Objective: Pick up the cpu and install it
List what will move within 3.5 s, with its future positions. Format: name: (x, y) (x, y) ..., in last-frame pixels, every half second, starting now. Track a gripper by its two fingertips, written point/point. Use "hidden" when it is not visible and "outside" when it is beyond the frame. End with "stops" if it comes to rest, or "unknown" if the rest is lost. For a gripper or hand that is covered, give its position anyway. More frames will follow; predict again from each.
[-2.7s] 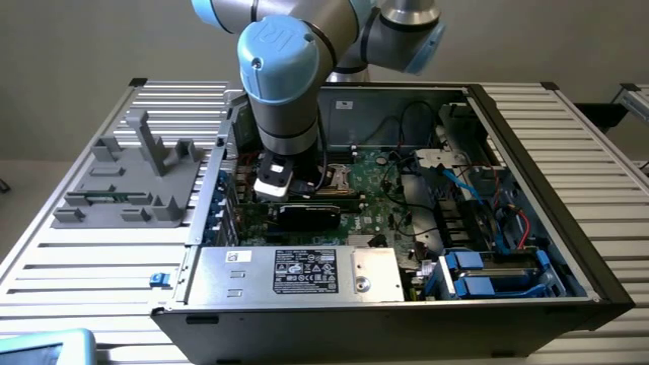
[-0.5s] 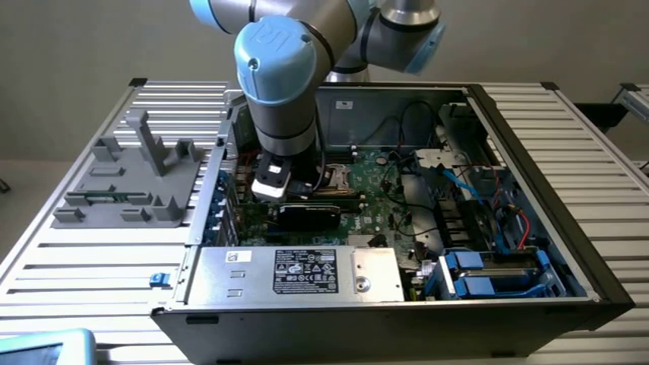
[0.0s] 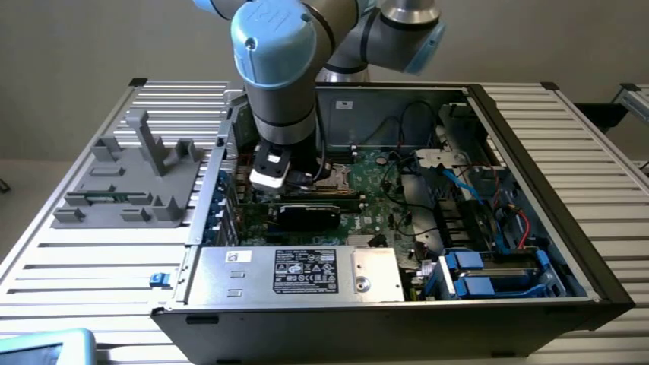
gripper: (296, 185)/(297, 186) (297, 177)/(298, 177) (301, 171)/(302, 171) (301, 172)/(302, 172) (301, 170)/(302, 170) (301, 171)/(302, 171) (302, 170)/(303, 170) (311, 165)/(311, 165)

